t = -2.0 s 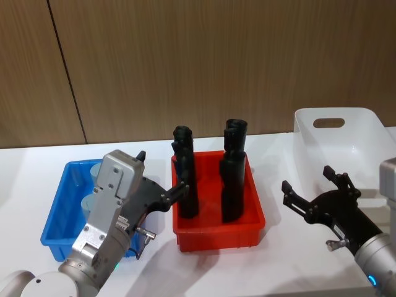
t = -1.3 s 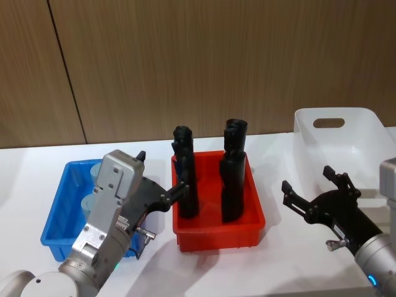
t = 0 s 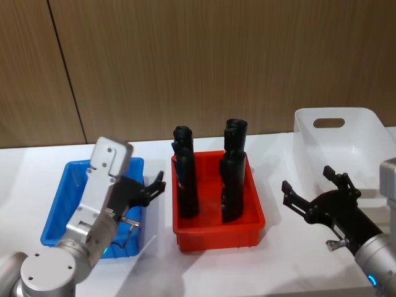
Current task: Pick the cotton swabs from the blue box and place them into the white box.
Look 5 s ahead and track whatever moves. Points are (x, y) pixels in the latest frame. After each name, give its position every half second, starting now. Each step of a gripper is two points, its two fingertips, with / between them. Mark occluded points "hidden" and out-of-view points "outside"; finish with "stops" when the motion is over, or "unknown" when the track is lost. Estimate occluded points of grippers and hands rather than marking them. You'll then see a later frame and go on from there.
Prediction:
cotton swab jar with light blue lid: hidden hidden (97, 214) (97, 214) (97, 214) (97, 214) (97, 214) (97, 214) (97, 214) (97, 200) (114, 168)
robot's left gripper: (120, 164)/(159, 178) (96, 178)/(134, 186) (79, 193)/(117, 196) (74, 201)/(110, 202) (70, 203)/(106, 204) (69, 204)/(105, 204) (71, 204)/(106, 206) (76, 204)/(109, 207) (83, 204)/(106, 206) (83, 192)/(107, 195) (101, 155)/(126, 161)

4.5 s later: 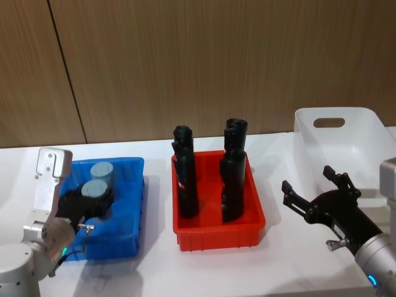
cotton swab jar with light blue lid: (97, 200) (114, 168) (150, 155) (184, 151) (207, 154) (218, 154) (227, 148) (233, 143) (235, 142) stops
robot's left gripper: (83, 192)/(107, 195) (101, 155)/(126, 161) (135, 136)/(159, 145) (175, 134)/(197, 145) (198, 135)/(218, 148) (209, 134)/(229, 148) (218, 127)/(238, 142) (225, 122)/(244, 138) (227, 120)/(247, 136) stops
robot's right gripper: (284, 183)/(324, 168) (284, 183)/(324, 168) (284, 183)/(324, 168) (284, 183)/(324, 168) (284, 183)/(324, 168) (284, 183)/(324, 168) (284, 183)/(324, 168) (284, 183)/(324, 168) (283, 182)/(323, 168) (266, 176)/(304, 156) (247, 171)/(282, 146)

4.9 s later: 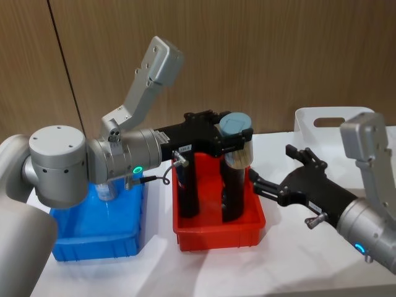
cotton swab jar with light blue lid: (236, 141) (236, 141) (236, 141) (236, 141) (236, 141) (237, 140) (236, 139) (239, 148) (241, 147) (257, 145) (283, 144)
robot's right gripper: (250, 172)/(286, 148) (235, 170)/(268, 145) (226, 168)/(258, 143) (226, 163)/(257, 139) (225, 158)/(256, 136) (225, 152)/(247, 136) (223, 149)/(244, 135) (222, 146)/(243, 131) (222, 144)/(243, 129) (233, 145)/(254, 131) (263, 142)/(284, 130)

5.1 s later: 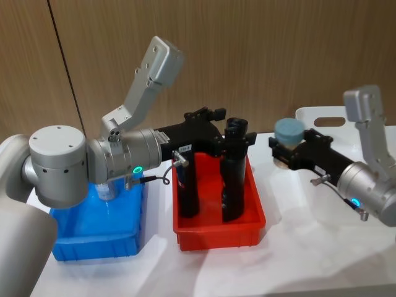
cotton swab jar with light blue lid: (288, 144) (310, 142) (332, 141) (329, 167) (331, 181) (332, 184) stops
robot's left gripper: (223, 116)/(251, 140) (223, 116)/(251, 140) (223, 116)/(251, 140) (223, 116)/(251, 140) (223, 116)/(251, 140) (223, 116)/(251, 140) (223, 116)/(251, 140) (223, 116)/(251, 140) (222, 117)/(251, 141) (204, 127)/(235, 150) (183, 137)/(217, 160)
robot's right gripper: (270, 139)/(292, 128) (302, 127)/(325, 118) (315, 135)/(337, 128) (319, 144)/(340, 138) (316, 149)/(348, 140) (319, 145)/(351, 137) (324, 133)/(358, 124) (331, 119)/(369, 108) (333, 116)/(371, 105) (317, 136)/(356, 124) (300, 159)/(339, 146)

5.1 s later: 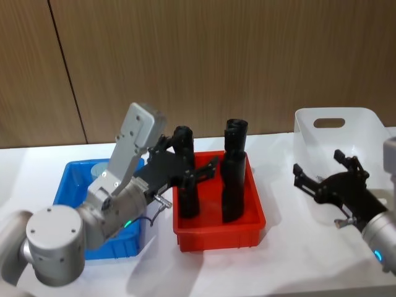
robot's left gripper: (179, 139)/(213, 162) (158, 150)/(196, 170) (143, 158)/(183, 176) stops
robot's right gripper: (296, 165)/(335, 151) (285, 182)/(325, 168) (285, 183)/(324, 168) (284, 183)/(324, 168) (284, 183)/(324, 168) (278, 183)/(316, 168) (261, 182)/(294, 165) (251, 178)/(277, 160) (244, 175)/(267, 159) (238, 172)/(259, 156) (232, 169)/(253, 153)

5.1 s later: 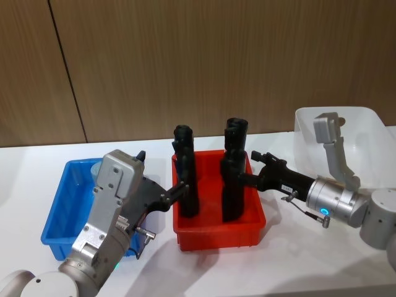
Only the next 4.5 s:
roll of black garbage bags: (233, 187) (233, 187) (233, 187) (233, 186) (233, 183) (235, 166) (247, 135) (276, 106) (319, 90) (354, 103)
robot's right gripper: (231, 169)/(252, 153) (227, 168)/(248, 152) (225, 166)/(246, 151) (222, 167)/(240, 153) (224, 164)/(235, 155) (227, 146)/(236, 138) (242, 112)/(251, 106) (272, 83)/(283, 77) (316, 65)/(329, 59) (351, 78)/(365, 73)

